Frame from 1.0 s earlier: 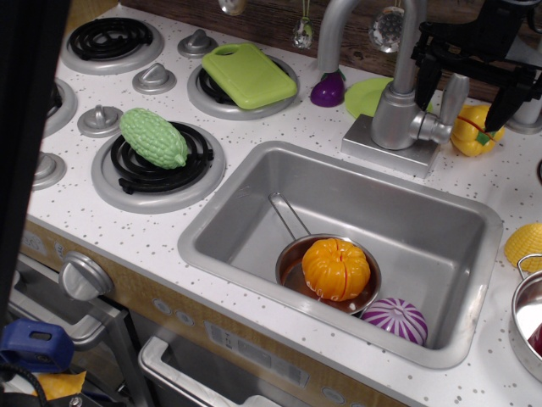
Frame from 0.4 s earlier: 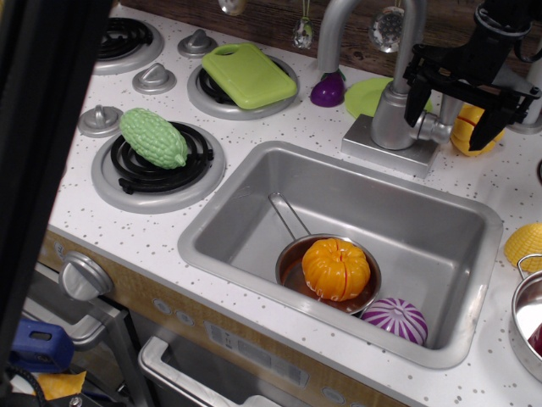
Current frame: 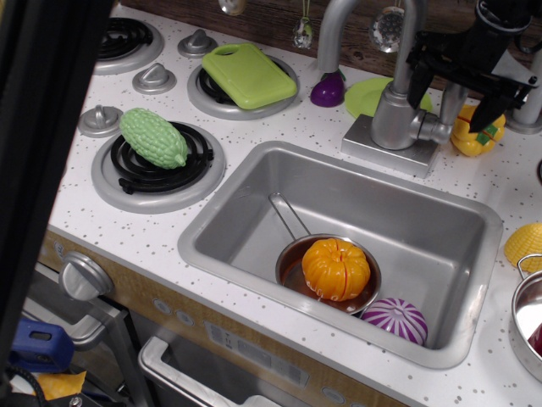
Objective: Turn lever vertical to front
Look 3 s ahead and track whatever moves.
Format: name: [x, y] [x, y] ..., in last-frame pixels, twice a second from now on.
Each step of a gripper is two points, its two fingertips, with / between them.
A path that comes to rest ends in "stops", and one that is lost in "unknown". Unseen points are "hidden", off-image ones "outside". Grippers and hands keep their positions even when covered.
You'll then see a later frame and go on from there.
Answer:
silver faucet lever: [450, 107] [450, 107] [450, 107] [448, 112] [445, 120] [444, 123] [440, 131]
black robot gripper: [414, 108]/[473, 132] [423, 106]/[477, 132] [432, 103]/[465, 117] [430, 118]/[466, 125] [428, 131]/[462, 135] [426, 136]/[460, 141] [422, 149]/[456, 153]

